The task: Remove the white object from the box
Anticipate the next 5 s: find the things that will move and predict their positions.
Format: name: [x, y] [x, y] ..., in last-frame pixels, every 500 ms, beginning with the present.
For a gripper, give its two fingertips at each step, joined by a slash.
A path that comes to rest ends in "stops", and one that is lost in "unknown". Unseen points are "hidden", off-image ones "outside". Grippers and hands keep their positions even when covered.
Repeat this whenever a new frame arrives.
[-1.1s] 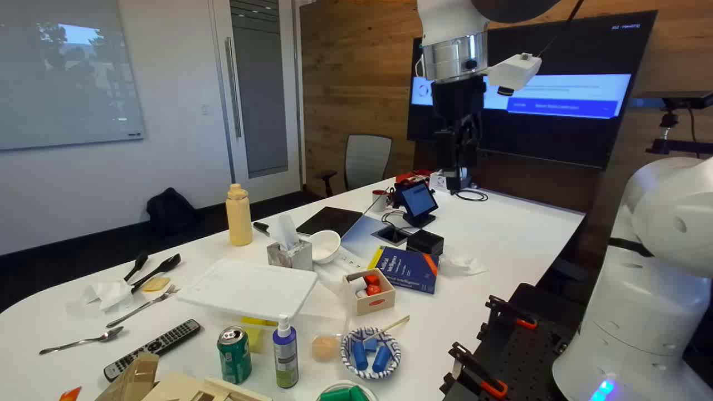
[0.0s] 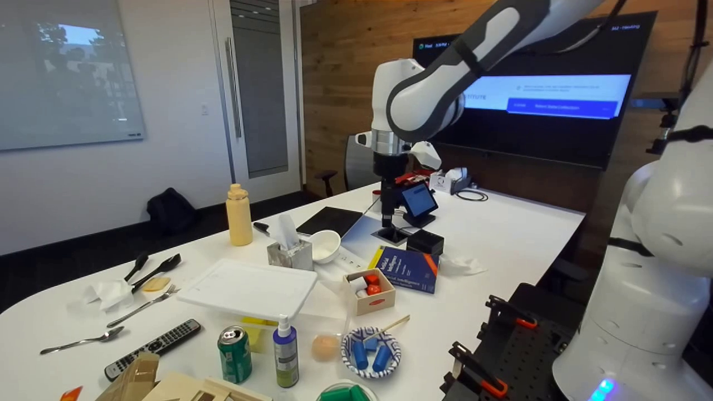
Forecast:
small white cylinder: [358, 285] [358, 285] [358, 285] [358, 285] [358, 286] [358, 286] [359, 286] [360, 286] [360, 286] [361, 281] [344, 268]
gripper: [385, 209]/[386, 226] [369, 241]/[373, 254] [362, 267]/[364, 278] [354, 270]/[355, 280] [354, 265]/[355, 274] [353, 273]/[355, 282] [361, 275]/[363, 283] [360, 281]/[362, 290] [359, 287]/[360, 293] [360, 284]/[360, 289] [343, 269]/[342, 274]

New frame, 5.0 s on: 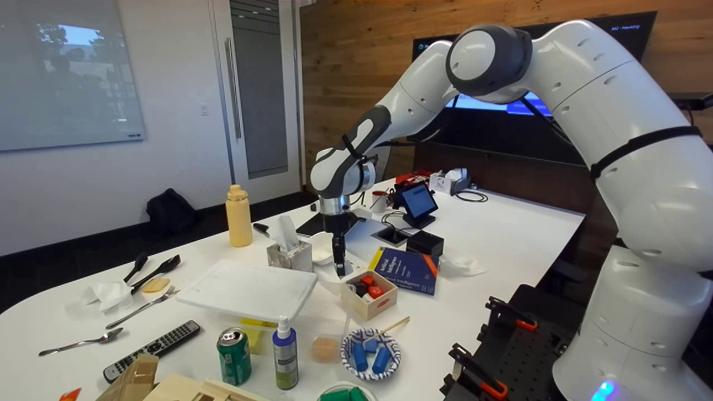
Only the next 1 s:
small white cylinder: [344, 268] [335, 290] [323, 315]
gripper: [343, 269]/[342, 274] [331, 290]/[331, 297] [330, 288]/[331, 299]

